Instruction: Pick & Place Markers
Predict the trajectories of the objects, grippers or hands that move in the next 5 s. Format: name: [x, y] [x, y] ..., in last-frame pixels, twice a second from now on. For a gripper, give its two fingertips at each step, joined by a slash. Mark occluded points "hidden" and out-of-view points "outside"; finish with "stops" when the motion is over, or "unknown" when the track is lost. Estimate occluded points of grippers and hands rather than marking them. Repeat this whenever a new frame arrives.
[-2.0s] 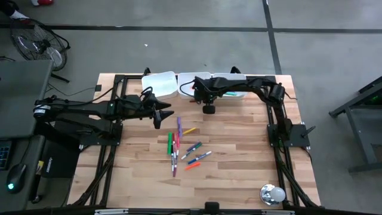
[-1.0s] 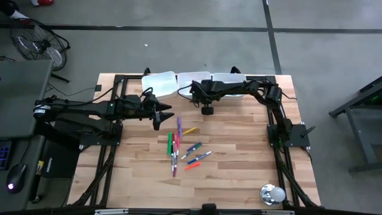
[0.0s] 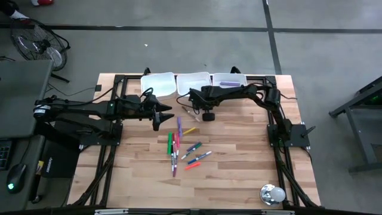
brown-capped white marker: [190, 113] [186, 118] [184, 120] [184, 120] [184, 120] [184, 120] [184, 120] [184, 119] [184, 110] [185, 96] [185, 85]
robot's left gripper: [172, 108]/[174, 115] [172, 111]/[174, 118] [166, 111]/[168, 118] [163, 111]/[165, 118] [163, 112]/[164, 119] [159, 111]/[161, 118] [158, 110]/[160, 117] [158, 110]/[160, 117] [158, 110]/[160, 117] [162, 108]/[164, 115] [175, 100]/[177, 107]
robot's right gripper: [205, 105]/[205, 105] [203, 111]/[203, 111] [190, 123]/[192, 118] [187, 122]/[190, 117] [187, 122]/[190, 116] [188, 127]/[191, 121] [192, 128]/[194, 125] [193, 128]/[193, 128] [195, 121]/[195, 121] [193, 108]/[193, 108] [193, 91]/[194, 91]

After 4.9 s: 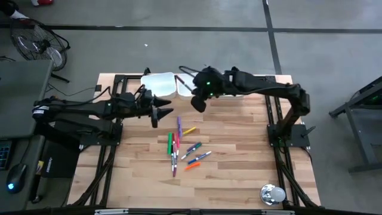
brown-capped white marker: [186, 84] [184, 90] [182, 95] [180, 96] [178, 98] [178, 98] [178, 97] [172, 88] hidden hidden hidden
robot's left gripper: [172, 102]/[174, 109] [183, 94]/[185, 101] [185, 93]/[187, 100] [185, 94]/[187, 101] [187, 99]/[187, 100] [187, 100]/[187, 101] [187, 100]/[187, 100] [179, 87]/[180, 88] [165, 83]/[166, 83] [160, 80]/[161, 81] [157, 87]/[157, 88]
robot's right gripper: [193, 93]/[193, 93] [192, 97]/[193, 97] [191, 102]/[191, 102] [188, 103]/[188, 103] [186, 104]/[186, 104] [187, 104]/[187, 103] [192, 102]/[193, 98] [211, 95]/[214, 88] [213, 92]/[217, 85] [214, 88]/[219, 82] [214, 88]/[219, 81]

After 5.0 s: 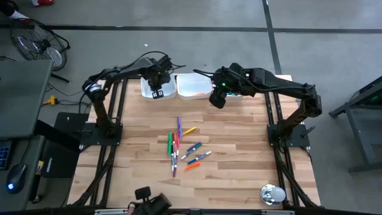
robot's left gripper: [157, 87]/[157, 88] [155, 89]/[155, 91] [153, 90]/[154, 94] [148, 98]/[150, 101] [149, 92]/[152, 96] [156, 106]/[159, 110] [168, 122]/[173, 123] [176, 128]/[180, 129] [178, 124]/[182, 125] [178, 123]/[182, 124] [179, 128]/[183, 129]
robot's right gripper: [214, 88]/[219, 81] [214, 89]/[218, 82] [214, 89]/[218, 83] [214, 90]/[218, 83] [215, 92]/[219, 85] [223, 100]/[226, 93] [227, 113]/[231, 107] stops

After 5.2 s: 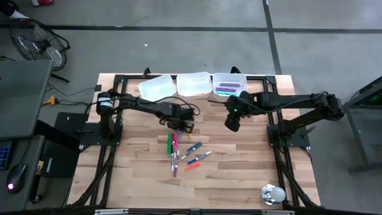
purple highlighter: [180, 128] [180, 128] [193, 117] [210, 102] [224, 95] [226, 94] [226, 95] [226, 95] [226, 95] [226, 95] [228, 89]
green highlighter: [169, 143] [161, 144] [153, 145] [148, 146] [146, 146] [150, 146] [151, 146] [149, 145] [147, 146] [149, 145] [150, 145]
black-capped white marker: [173, 158] [169, 158] [167, 159] stops
robot's left gripper: [177, 127]/[181, 129] [178, 129]/[180, 130] [192, 119]/[194, 120] [204, 102]/[205, 103] [223, 96]/[224, 98] [225, 96]/[226, 98] [225, 97]/[226, 98] [225, 97]/[226, 99] [224, 96]/[226, 100] [219, 94]/[222, 100] [193, 99]/[196, 105]
robot's right gripper: [227, 116]/[231, 110] [228, 116]/[231, 110] [224, 114]/[228, 108] [228, 109]/[231, 104] [226, 111]/[227, 105] [220, 111]/[221, 104] [218, 105]/[219, 100] [218, 104]/[218, 102] [218, 103]/[218, 102] [219, 102]/[219, 100] [230, 91]/[231, 89]

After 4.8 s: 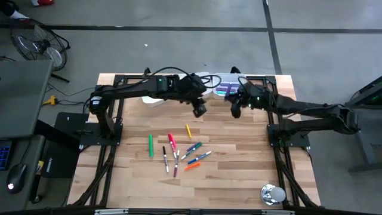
purple highlighter: [228, 92] [229, 84] [224, 84] [224, 86] [224, 87] [226, 87] [227, 87] stops
robot's left gripper: [202, 96]/[205, 101] [192, 106]/[194, 113] [185, 112]/[187, 118] [185, 112]/[186, 119] [179, 117]/[180, 124] [165, 127]/[168, 133] [147, 139]/[153, 141] [146, 145]/[152, 146] [145, 144]/[151, 145] [147, 148]/[153, 149] [149, 149]/[151, 150]
robot's right gripper: [224, 97]/[225, 96] [230, 90]/[231, 89] [233, 88]/[234, 87] [236, 88]/[237, 84] [236, 90]/[237, 84] [234, 89]/[236, 82] [233, 86]/[235, 80] [230, 89]/[232, 82] stops

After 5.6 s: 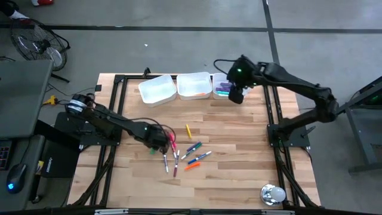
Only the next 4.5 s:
green highlighter: [157, 145] [172, 131] [188, 125] [193, 123] [193, 123] [193, 124] [193, 125] [193, 125] [199, 120] hidden
robot's left gripper: [155, 143]/[157, 144] [177, 132]/[179, 134] [191, 124]/[192, 126] [194, 123]/[195, 125] [194, 124]/[195, 126] [194, 125]/[195, 127] [194, 125]/[195, 127] [193, 123]/[196, 130] [178, 118]/[182, 125] [170, 119]/[174, 126]
robot's right gripper: [228, 89]/[231, 82] [221, 99]/[223, 92] [208, 113]/[208, 107] [201, 120]/[201, 114] [191, 124]/[191, 118] [191, 124]/[191, 121] [191, 125]/[191, 123] [192, 125]/[191, 123] [196, 119]/[196, 118] [211, 92]/[212, 90]

